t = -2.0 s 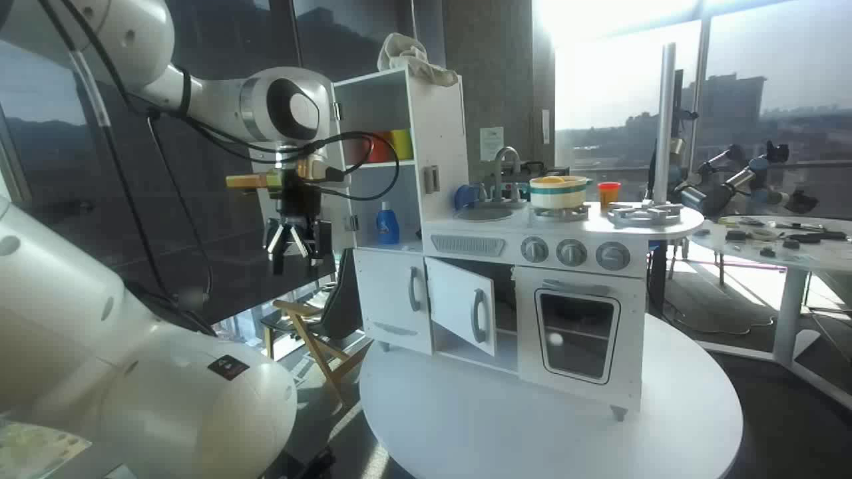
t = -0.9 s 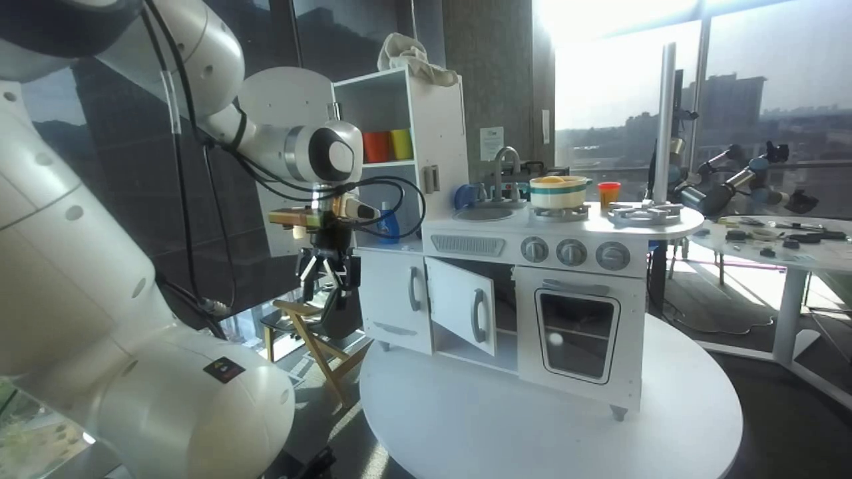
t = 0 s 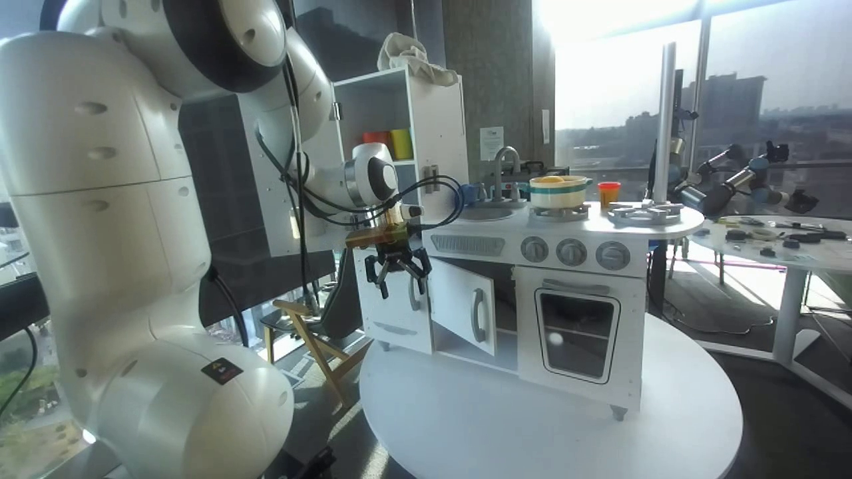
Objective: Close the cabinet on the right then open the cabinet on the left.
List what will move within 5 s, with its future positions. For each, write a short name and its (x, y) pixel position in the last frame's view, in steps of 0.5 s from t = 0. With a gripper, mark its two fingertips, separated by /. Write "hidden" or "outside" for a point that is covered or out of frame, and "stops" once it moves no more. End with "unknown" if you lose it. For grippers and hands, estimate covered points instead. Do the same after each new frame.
gripper: (422, 293)/(388, 298) (430, 285)/(398, 291) (423, 276)/(392, 284) (413, 274)/(382, 280) (412, 274)/(380, 279) (407, 275)/(374, 279) (386, 277)/(354, 277) (361, 274)/(326, 270) (398, 264)/(362, 268) (417, 264)/(384, 270) (412, 262)/(380, 268)

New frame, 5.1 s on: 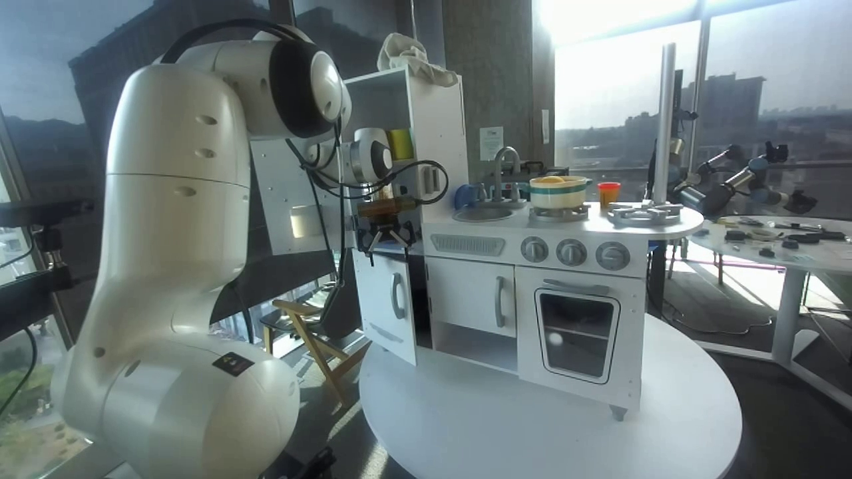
tall white cabinet door: (385, 303) (385, 303) (386, 303) (386, 303) (388, 303) (389, 302) (389, 302) (382, 304) (371, 309) (340, 312) (324, 308)
gripper: (406, 259)/(374, 265) (376, 257)/(344, 259) (384, 262)/(351, 265) (394, 255)/(360, 260) (415, 260)/(383, 271) (418, 262)/(387, 275) (415, 260)/(386, 274) (391, 261)/(360, 271) (376, 270)/(343, 275) (338, 272)/(305, 276) (312, 268)/(279, 272)

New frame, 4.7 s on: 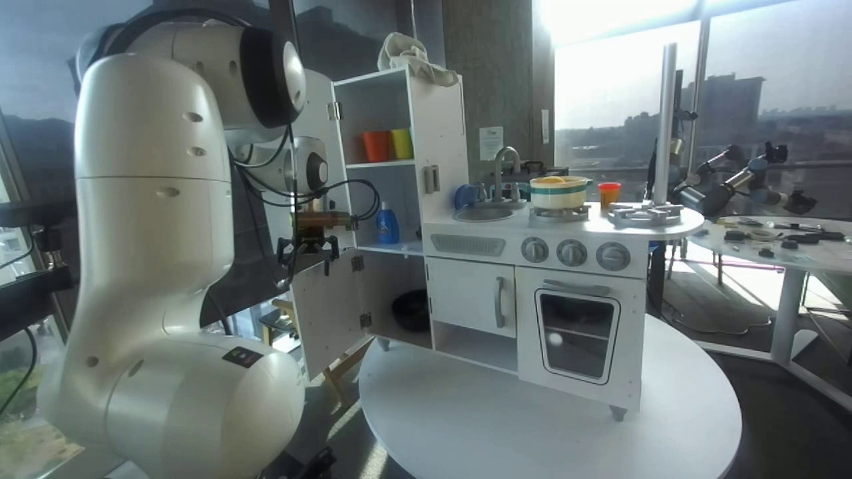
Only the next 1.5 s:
tall white cabinet door: (328, 313) (322, 306) (318, 302) (317, 298)
gripper: (327, 274)/(294, 278) (311, 266)/(278, 269) (311, 250)/(278, 249) (348, 256)/(313, 253)

